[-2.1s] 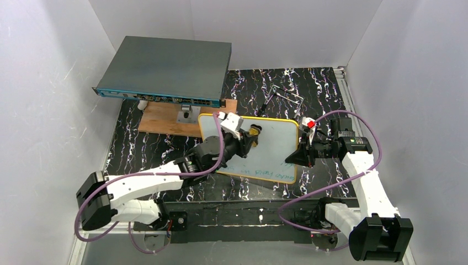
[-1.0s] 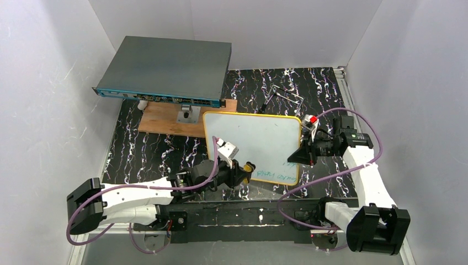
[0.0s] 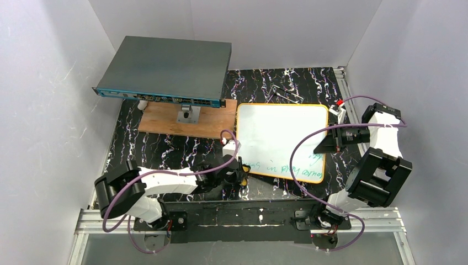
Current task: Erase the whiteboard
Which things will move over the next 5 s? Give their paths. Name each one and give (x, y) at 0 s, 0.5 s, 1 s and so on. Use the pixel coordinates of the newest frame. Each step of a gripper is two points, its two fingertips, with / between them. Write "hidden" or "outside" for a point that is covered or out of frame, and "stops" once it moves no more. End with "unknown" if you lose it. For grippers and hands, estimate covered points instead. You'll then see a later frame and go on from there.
yellow-framed whiteboard: (282, 141) (284, 139) (283, 134) (280, 130) (267, 135) (258, 140) (256, 142) (254, 143) (248, 148) (238, 153) (230, 147)
robot's left gripper: (245, 174)/(246, 174) (243, 172)/(254, 175) (231, 166)/(246, 170) (218, 156)/(230, 157) (217, 151)/(227, 151) (220, 149)/(226, 149) (222, 150)/(222, 150) (220, 154)/(221, 154) (216, 156)/(217, 156) (211, 156)/(211, 156) (203, 146)/(204, 146)
robot's right gripper: (315, 151)/(315, 151) (317, 148)/(318, 148) (319, 141)/(319, 141) (311, 141)/(311, 141) (298, 144)/(298, 144) (292, 148)/(293, 147) (295, 144)/(295, 144) (290, 140)/(290, 140) (291, 134)/(292, 134) (292, 131)/(294, 131) (272, 182)/(268, 168)

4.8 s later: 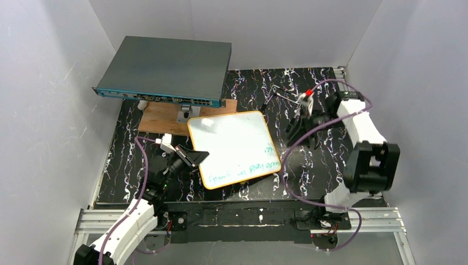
yellow-framed whiteboard: (234, 150) (223, 140) (221, 137) (221, 136) (222, 135) (225, 136) (231, 140) (233, 141) stops
yellow and black eraser: (238, 178) (238, 178) (242, 177) hidden hidden hidden (267, 131) (266, 135) (268, 139) (267, 143) (273, 139)
robot's left gripper: (208, 152)/(208, 152) (201, 144)/(201, 144) (198, 142)/(199, 142) (197, 144)/(197, 144) (200, 144)/(200, 144) (206, 146)/(206, 146) (210, 152)/(210, 152) (210, 152)/(210, 152) (210, 152)/(211, 152) stops
robot's right gripper: (287, 145)/(287, 139) (261, 187)/(257, 173) (239, 187)/(241, 173) (238, 185)/(240, 176) (252, 186)/(253, 179) (275, 155)/(278, 150) (262, 137)/(266, 133) (267, 142)/(272, 139) (260, 151)/(264, 147) (270, 148)/(275, 145) (264, 154)/(268, 151)

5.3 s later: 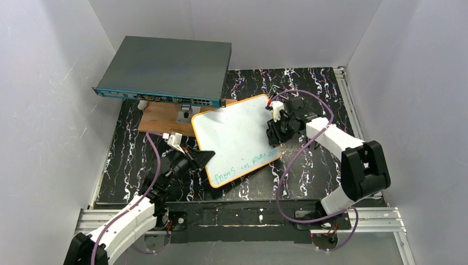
yellow-framed whiteboard: (237, 140) (237, 140) (238, 141) (238, 141) (237, 141) (235, 140) (232, 140) (230, 141) (229, 141) stops
yellow and black eraser: (273, 135) (275, 135) (276, 135) (277, 135) (267, 144) (250, 158) (243, 163) (236, 171) (225, 184) (233, 173) hidden
robot's right gripper: (270, 143)/(274, 140) (272, 138)/(277, 136) (276, 156)/(281, 153) (278, 132)/(283, 130) (274, 141)/(279, 138) (264, 149)/(268, 145) (238, 176)/(239, 169) (255, 156)/(258, 151) (226, 182)/(227, 176) (238, 173)/(240, 167) (226, 197)/(226, 190)

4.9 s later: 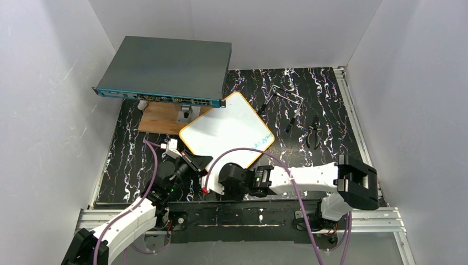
yellow and black eraser: hidden (224, 176) hidden hidden (230, 173) hidden (252, 142) (241, 154) (243, 153) (241, 156) (240, 157)
robot's right gripper: (228, 195)/(228, 189) (234, 185)/(234, 178) (230, 178)/(231, 172) (231, 183)/(231, 177) (237, 176)/(238, 170) (227, 184)/(228, 177) (254, 147)/(257, 143) (228, 178)/(230, 173) (251, 146)/(256, 145) (224, 176)/(227, 173) (246, 150)/(250, 148)

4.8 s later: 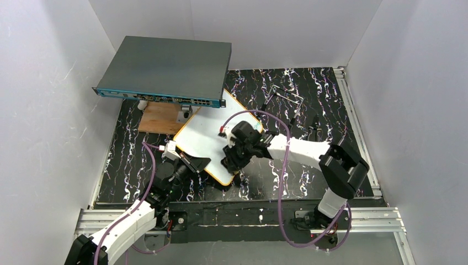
yellow and black eraser: (231, 165) (249, 148) (234, 168) (244, 158) (247, 154) (251, 143) (250, 151) (257, 145) (250, 150) (267, 138) (263, 137)
robot's right gripper: (229, 169)/(233, 166) (245, 150)/(249, 148) (227, 178)/(231, 174) (241, 165)/(245, 161) (251, 152)/(255, 149) (249, 146)/(253, 144) (250, 151)/(255, 149) (256, 147)/(260, 145) (255, 146)/(260, 145) (253, 153)/(257, 151) (261, 142)/(266, 140)

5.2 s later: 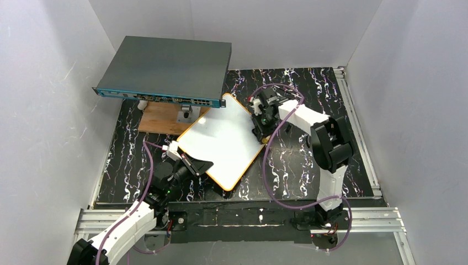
yellow-framed whiteboard: (223, 142) (222, 142) (222, 142) (222, 141) (222, 141) (226, 144) (233, 151) (238, 158) stops
yellow and black eraser: (262, 136) (265, 130) (266, 133) (266, 137) (269, 137) (258, 146) (263, 152) (279, 155) (289, 160) (292, 164) (284, 152)
robot's left gripper: (214, 164)/(214, 164) (214, 164)/(214, 164) (214, 164)/(214, 164) (214, 164)/(214, 164) (214, 164)/(214, 164) (214, 164)/(214, 164) (219, 176)/(219, 176) stops
robot's right gripper: (258, 140)/(262, 138) (261, 132)/(265, 131) (259, 143)/(263, 141) (264, 138)/(268, 137) (265, 140)/(269, 139) (254, 156)/(258, 154) (263, 140)/(267, 139) (280, 158)/(283, 155) (292, 163)/(295, 160) (289, 169)/(292, 165) (287, 158)/(290, 155)

